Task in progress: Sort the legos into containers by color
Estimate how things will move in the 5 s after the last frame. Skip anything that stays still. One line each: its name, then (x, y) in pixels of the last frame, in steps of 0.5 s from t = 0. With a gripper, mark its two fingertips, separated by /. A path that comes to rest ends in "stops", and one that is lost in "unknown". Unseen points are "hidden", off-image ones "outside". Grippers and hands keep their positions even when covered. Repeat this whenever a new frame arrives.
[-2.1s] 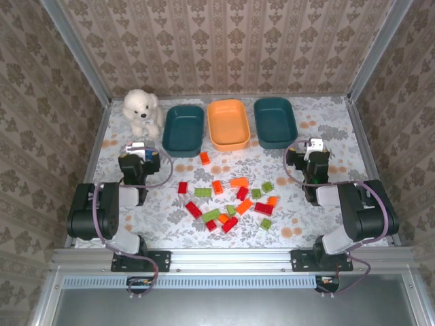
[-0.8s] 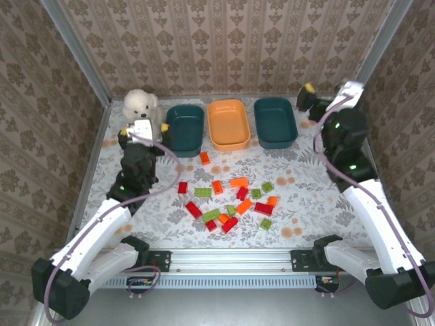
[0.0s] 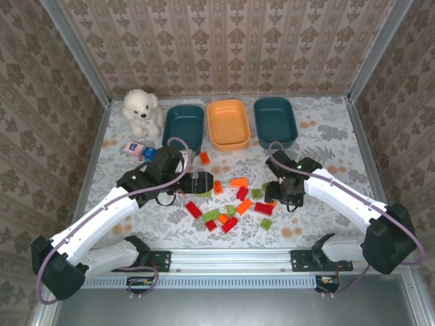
small orange lego brick: (273, 201) (272, 201) (272, 202) (273, 179) (275, 141) (272, 128) (269, 130) stops
robot's left gripper: (189, 182)/(211, 182) (193, 181)/(214, 181) (194, 179)/(215, 178) (194, 179)/(215, 178) (208, 159)/(228, 156) (211, 117)/(229, 107) (213, 117)/(231, 107) (211, 121)/(229, 111) (180, 163)/(201, 153) (174, 185)/(195, 184) (175, 189)/(191, 189)
robot's right gripper: (271, 200)/(289, 203) (267, 199)/(281, 202) (267, 200)/(278, 203) (270, 200)/(277, 202) (275, 141)/(282, 143) (271, 123)/(276, 125) (267, 133)/(272, 135) (266, 122)/(279, 127) (234, 130)/(249, 130) (226, 187)/(238, 182) (225, 184)/(237, 178)

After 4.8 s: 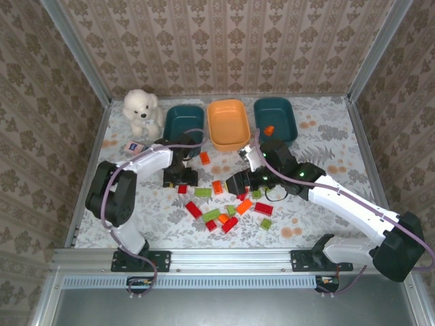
small red lego brick: (183, 187) (183, 187) (184, 176) (181, 132) (181, 137) (181, 141) stops
robot's left gripper: (173, 187)/(191, 187) (179, 187)/(189, 187) (183, 177)/(190, 177) (176, 130)/(183, 129) (177, 136)/(184, 135) (175, 138)/(189, 136) (172, 109)/(188, 102) (175, 158)/(191, 149) (183, 170)/(198, 164) (172, 179)/(185, 175) (172, 182)/(185, 177)
robot's right gripper: (225, 185)/(237, 180) (226, 183)/(238, 178) (228, 178)/(240, 174) (226, 157)/(239, 154) (227, 153)/(241, 152) (239, 160)/(255, 160) (246, 165)/(262, 165) (234, 181)/(249, 180) (242, 201)/(255, 204) (239, 203)/(250, 210) (240, 204)/(250, 211)

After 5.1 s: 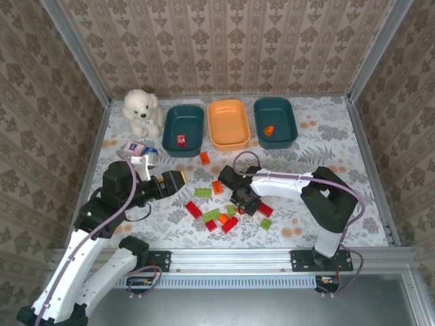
long orange lego brick: (245, 206) (245, 206) (238, 186) (229, 147) (234, 133) (257, 127) (281, 129) (281, 136) stops
robot's left gripper: (172, 181)/(185, 177) (173, 181)/(186, 176) (180, 175)/(193, 169) (180, 148)/(192, 137) (181, 129)/(191, 116) (184, 128)/(194, 116) (200, 127)/(210, 116) (200, 127)/(211, 115) (196, 125)/(206, 113) (179, 179)/(192, 165) (189, 217)/(204, 203)
robot's right gripper: (240, 204)/(249, 210) (242, 205)/(248, 210) (241, 189)/(248, 192) (226, 138)/(232, 140) (228, 130)/(233, 132) (263, 117)/(268, 120) (281, 129)/(285, 132) (278, 130)/(286, 134) (275, 100)/(287, 107) (225, 158)/(239, 151) (234, 202)/(245, 190)

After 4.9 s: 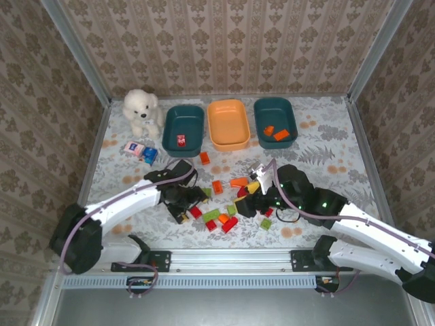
long red lego brick: (193, 210) (193, 210) (195, 210) (193, 178) (191, 147) (191, 138) (192, 143) (195, 143) hidden (195, 143) (195, 143)
robot's left gripper: (188, 217)/(203, 203) (187, 216)/(200, 204) (191, 214)/(199, 209) (188, 180)/(195, 176) (182, 130)/(188, 127) (189, 140)/(195, 138) (188, 146)/(198, 143) (186, 137)/(200, 133) (201, 146)/(216, 143) (197, 169)/(212, 167) (197, 169)/(212, 166)
robot's right gripper: (233, 202)/(244, 190) (235, 202)/(246, 189) (233, 203)/(245, 190) (231, 195)/(244, 182) (218, 151)/(235, 144) (223, 144)/(240, 140) (239, 148)/(257, 148) (256, 157)/(274, 160) (262, 169)/(278, 177) (263, 179)/(276, 190) (263, 183)/(271, 193)

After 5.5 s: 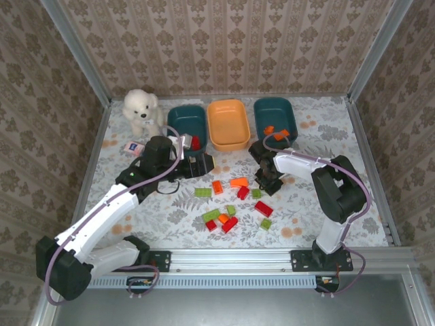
long red lego brick: (264, 209) (264, 209) (264, 209) (264, 209) (264, 209) (264, 209) (264, 209) (264, 209) (264, 209) (266, 206) (229, 155)
robot's left gripper: (199, 166)/(214, 163) (180, 154)/(194, 143) (180, 148)/(194, 135) (179, 150)/(192, 137) (178, 153)/(191, 140) (208, 168)/(224, 160) (241, 198)/(258, 186) (255, 209)/(267, 198) (258, 215)/(268, 207) (262, 209)/(267, 204) (241, 155)/(247, 149)
robot's right gripper: (263, 187)/(269, 192) (231, 139)/(238, 142) (219, 131)/(225, 133) (223, 131)/(230, 134) (220, 122)/(232, 127) (249, 118)/(264, 122) (274, 172)/(289, 173) (280, 180)/(296, 180) (283, 186)/(298, 186) (282, 186)/(297, 186) (273, 162)/(288, 161)

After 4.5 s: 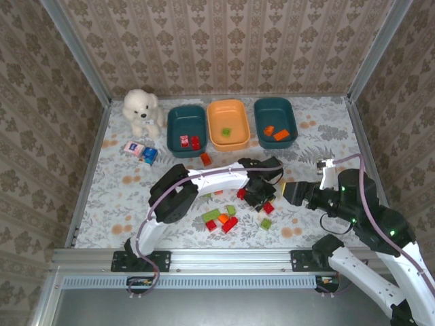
long red lego brick: (266, 206) (229, 155) (187, 131) (176, 140) (180, 142) (179, 145) (179, 146) (179, 147) (179, 147) (179, 147) hidden
robot's left gripper: (262, 209)/(267, 204) (242, 156)/(249, 151) (181, 132)/(188, 129) (172, 141)/(178, 140) (175, 142)/(182, 143) (174, 141)/(187, 142) (156, 140)/(178, 131) (147, 174)/(166, 162) (146, 178)/(164, 166) (156, 174)/(173, 164) (194, 163)/(212, 156)
robot's right gripper: (282, 186)/(297, 186) (273, 162)/(289, 161) (238, 159)/(253, 158) (230, 155)/(246, 154) (231, 155)/(247, 154) (232, 161)/(248, 160) (209, 179)/(224, 171) (203, 174)/(218, 165) (201, 165)/(211, 159) (209, 169)/(214, 166) (238, 143)/(245, 141)

